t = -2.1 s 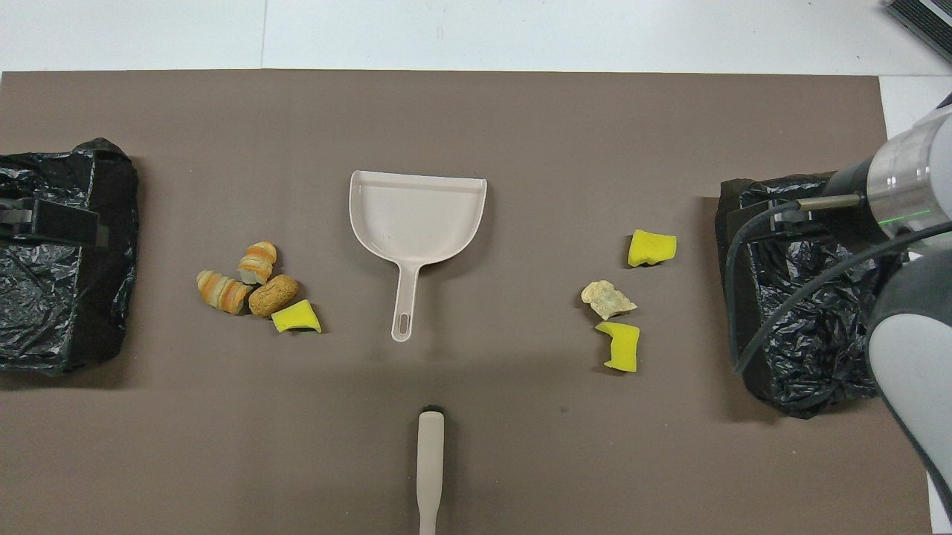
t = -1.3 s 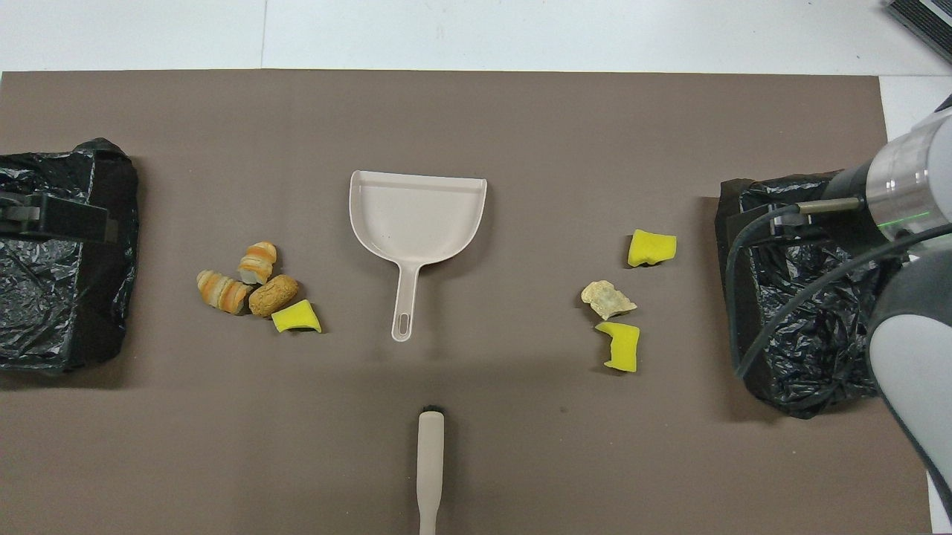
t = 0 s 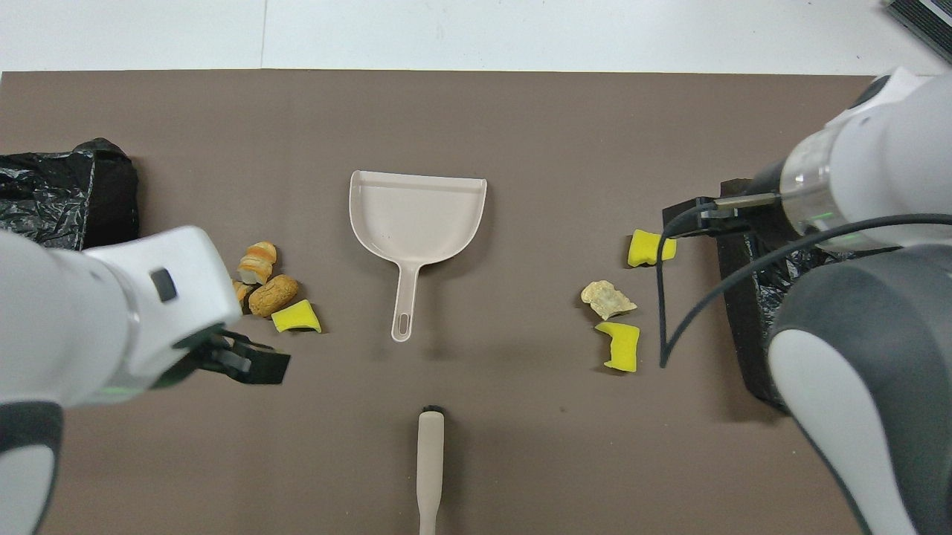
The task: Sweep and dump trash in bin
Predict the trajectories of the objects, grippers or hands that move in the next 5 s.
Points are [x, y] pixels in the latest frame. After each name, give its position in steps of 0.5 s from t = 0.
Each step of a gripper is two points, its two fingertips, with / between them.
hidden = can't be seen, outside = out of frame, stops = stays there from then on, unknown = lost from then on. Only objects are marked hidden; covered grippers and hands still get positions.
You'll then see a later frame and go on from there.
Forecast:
beige hand brush: [430, 493] [430, 493] [430, 493] [430, 493] [430, 493] [430, 493] [438, 494] [450, 494] [443, 485] [440, 478] [438, 477]
robot's left gripper: [280, 365]/[200, 338] [363, 503]/[292, 471] outside outside outside outside outside outside outside outside [421, 534]/[407, 532]
robot's right gripper: [740, 222]/[661, 226] [599, 229]/[530, 231] [524, 238]/[460, 237] [462, 274]/[403, 270] [443, 285]/[387, 280] [427, 300]/[370, 297] [417, 303]/[374, 301] [404, 310]/[378, 309] [405, 304]/[386, 304] [411, 299]/[392, 298] [413, 298]/[393, 297]

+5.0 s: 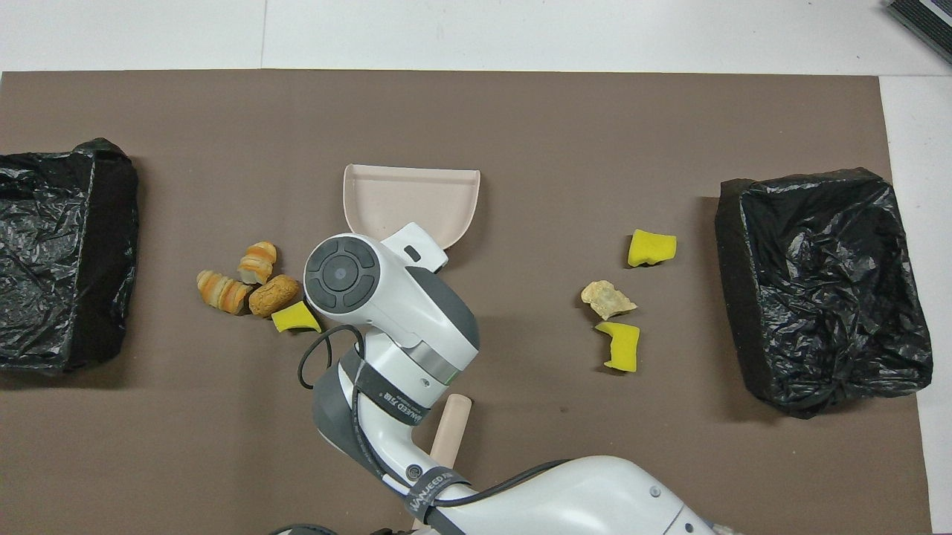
beige dustpan: [411, 223] [412, 221] [413, 221] [417, 216] [401, 222] [406, 237] [382, 266] [365, 293] [381, 313] [403, 354] [406, 358]
beige hand brush: [439, 477] [433, 473] [428, 481] [413, 469] [374, 464] [239, 389] [164, 348] [162, 335] [101, 329] [137, 337] [184, 340]
brown bread roll: [274, 294] [274, 294] [274, 294] [274, 294] [274, 294] [274, 294] [274, 294] [255, 319] [254, 330] stops
yellow sponge piece: [296, 317] [296, 317] [296, 317] [296, 317] [296, 317] [296, 317] [296, 317] [285, 344] [281, 363] stops
robot's left gripper: [421, 534]/[407, 532] [424, 534]/[402, 531] [422, 528]/[399, 525] [415, 513]/[399, 510] [377, 480]/[359, 480] [246, 433]/[228, 434] [162, 387]/[144, 388] [161, 377]/[143, 378] [107, 371]/[89, 374] [137, 377]/[120, 379] [192, 375]/[176, 378]
robot's right gripper: [413, 298]/[393, 297] [413, 298]/[393, 297] [413, 298]/[393, 297] [422, 289]/[402, 288] [429, 291]/[410, 296] [454, 296]/[437, 306] [432, 327]/[417, 342] [433, 347]/[420, 364] [469, 327]/[461, 349] [488, 354]/[484, 375] [486, 357]/[483, 378]

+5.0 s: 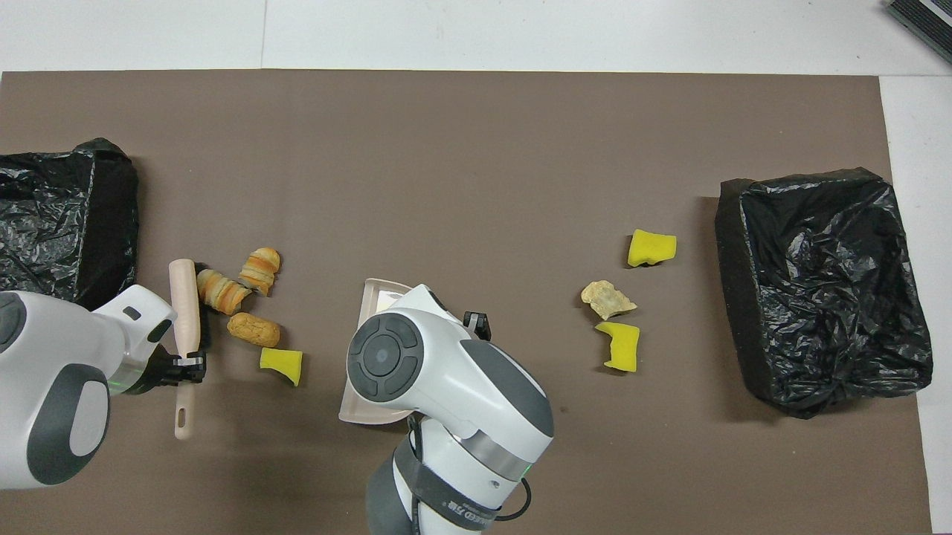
beige dustpan: [406, 358] [400, 345] [401, 344] [402, 342] [406, 339] [411, 346] [410, 343] [406, 334] [404, 313] [402, 303] [402, 303]
beige hand brush: [187, 340] [267, 352] [321, 373] [310, 394] [270, 408] [310, 413] [324, 386] [318, 343] [250, 293] [302, 322] [350, 357]
long striped croissant piece: [223, 291] [300, 303] [361, 313] [399, 311] [403, 309] [406, 315] [409, 310] [412, 300] [412, 283] [408, 273] [411, 273]
short striped croissant piece: [260, 270] [291, 262] [297, 259] [297, 259] [297, 259] [297, 259] [297, 259] [297, 259] [300, 260] [339, 275] [390, 297]
brown bread roll: [254, 330] [300, 351] [345, 366] hidden hidden hidden hidden hidden [410, 347] [405, 337] [406, 337]
yellow sponge piece: [281, 364] [293, 395] hidden hidden [297, 387] [328, 373] [352, 351] [370, 324] [367, 298] [370, 292] [396, 312]
robot's left gripper: [194, 375]/[178, 378] [276, 388]/[260, 390] [379, 412]/[363, 413] [297, 429]/[280, 434] [255, 475]/[239, 482] [327, 451]/[312, 457] [380, 415]/[364, 420] [272, 355]/[256, 356] [247, 331]/[231, 330] [303, 361]/[288, 356] [346, 394]/[331, 389]
robot's right gripper: [486, 355]/[483, 377] [481, 348]/[477, 369] [480, 348]/[476, 368] [482, 346]/[478, 367] [489, 340]/[488, 361] [496, 339]/[496, 360] [497, 339]/[496, 359] [502, 328]/[498, 347] [493, 318]/[489, 337] [488, 310]/[484, 330] [488, 310]/[484, 330]

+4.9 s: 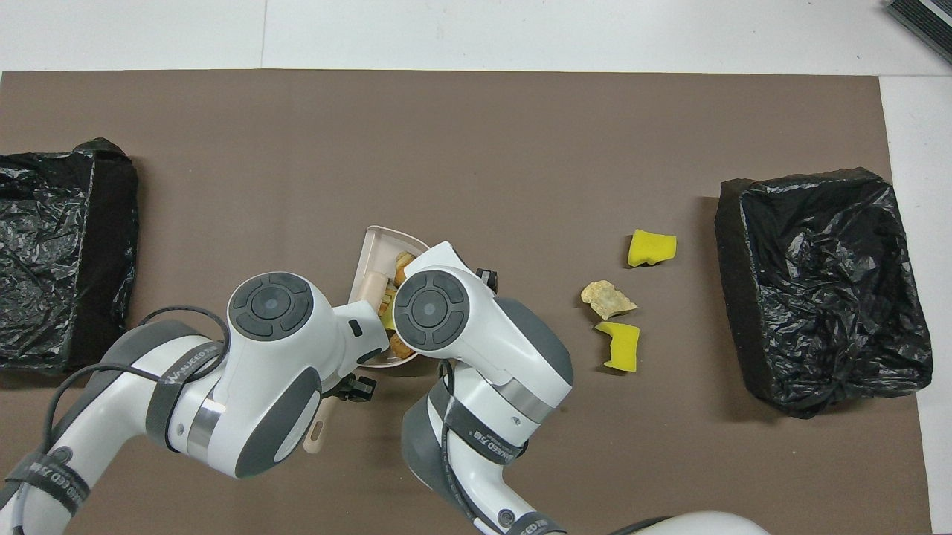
beige dustpan: [402, 303] [402, 303] [400, 283] [452, 255] [538, 249] [697, 258] [785, 264] [862, 282] [913, 294] [935, 297] [931, 291]
beige hand brush: [350, 357] [351, 357] [230, 328] [221, 346] [310, 400] [446, 483] [442, 474] stops
long striped croissant piece: [411, 273] [412, 272] [411, 254] [471, 230] [548, 221] [692, 227] [779, 234] [857, 248] [902, 258] [875, 269] [805, 291]
short striped croissant piece: [390, 297] [390, 294] [374, 271] [423, 244] [495, 241] [641, 253] [726, 260] [803, 277] [850, 290] [833, 296] [781, 306]
brown bread roll: [406, 337] [408, 337] [400, 319] [463, 298] [546, 296] [709, 301] [798, 308] [881, 323] [928, 331] [892, 334] [799, 346]
yellow sponge piece: [396, 312] [397, 312] [386, 293] [439, 270] [517, 267] [670, 276] [757, 282] [836, 298] [884, 309] [869, 320] [817, 340]
robot's left gripper: [342, 391]/[327, 386] [322, 388]/[305, 385] [221, 371]/[202, 371] [221, 390]/[202, 391] [363, 462]/[345, 462] [455, 531]/[439, 531] [451, 509]/[436, 511] [464, 498]/[414, 505] [441, 444]/[386, 456] [434, 432]/[375, 445] [427, 422]/[367, 432]
robot's right gripper: [488, 310]/[484, 330] [484, 307]/[478, 326] [478, 299]/[472, 318] [559, 274]/[551, 298] [698, 261]/[692, 288] [835, 251]/[833, 277] [933, 256]/[932, 283] outside outside outside outside

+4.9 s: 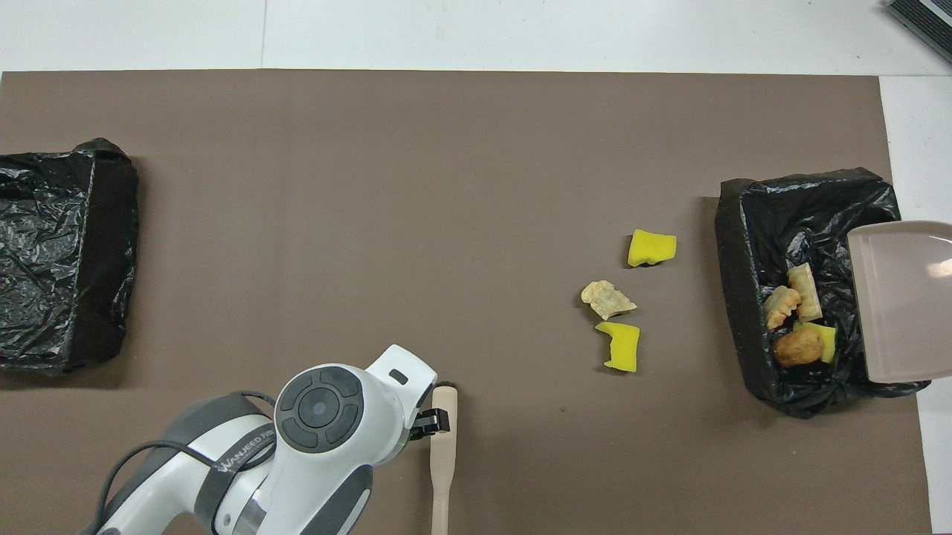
beige dustpan: [943, 300] [887, 257] [687, 242] [524, 241] [464, 223] [451, 233] [442, 240] [437, 243] stops
robot's left gripper: [428, 426]/[368, 437] [421, 396]/[359, 407] [346, 358]/[276, 360] [241, 320]/[162, 315] [202, 303]/[117, 301] [134, 292]/[43, 284] [94, 246]/[2, 239] [78, 245]/outside [67, 248]/outside [62, 242]/outside [61, 239]/outside
robot's right gripper: outside outside [794, 244]/[789, 271] [607, 268]/[594, 290] [508, 282]/[487, 289] [474, 298]/[453, 301] [457, 306]/[436, 307] [445, 316]/[424, 316] [445, 317]/[424, 316] [442, 311]/[421, 310] [455, 305]/[397, 302]

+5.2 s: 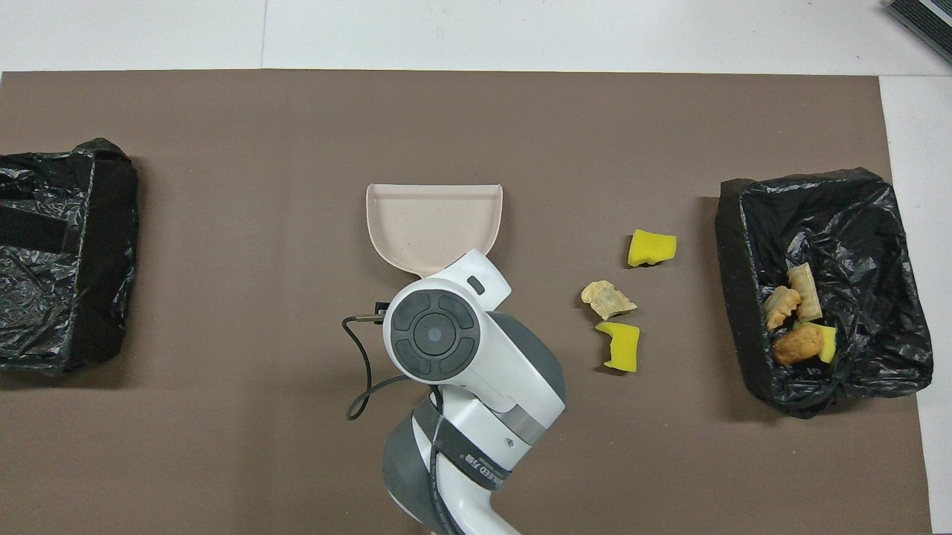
robot's left gripper: [68, 240]/outside [162, 226]/[72, 209] [329, 228]/[255, 218] [433, 284]/[373, 278] [444, 315]/[388, 308] [451, 322]/[401, 314] [440, 323]/[420, 319] [439, 323]/[420, 320] [439, 324]/[420, 321] [433, 329]/[414, 325] [423, 332]/[403, 328]
robot's right gripper: [464, 318]/[403, 313] [450, 428]/[384, 422] outside outside/[415, 534] outside/[421, 532] [475, 534]/[422, 530] [468, 533]/[427, 530] [463, 533]/[430, 531] [458, 532]/[433, 530] [447, 525]/[431, 525] [449, 511]/[432, 513]

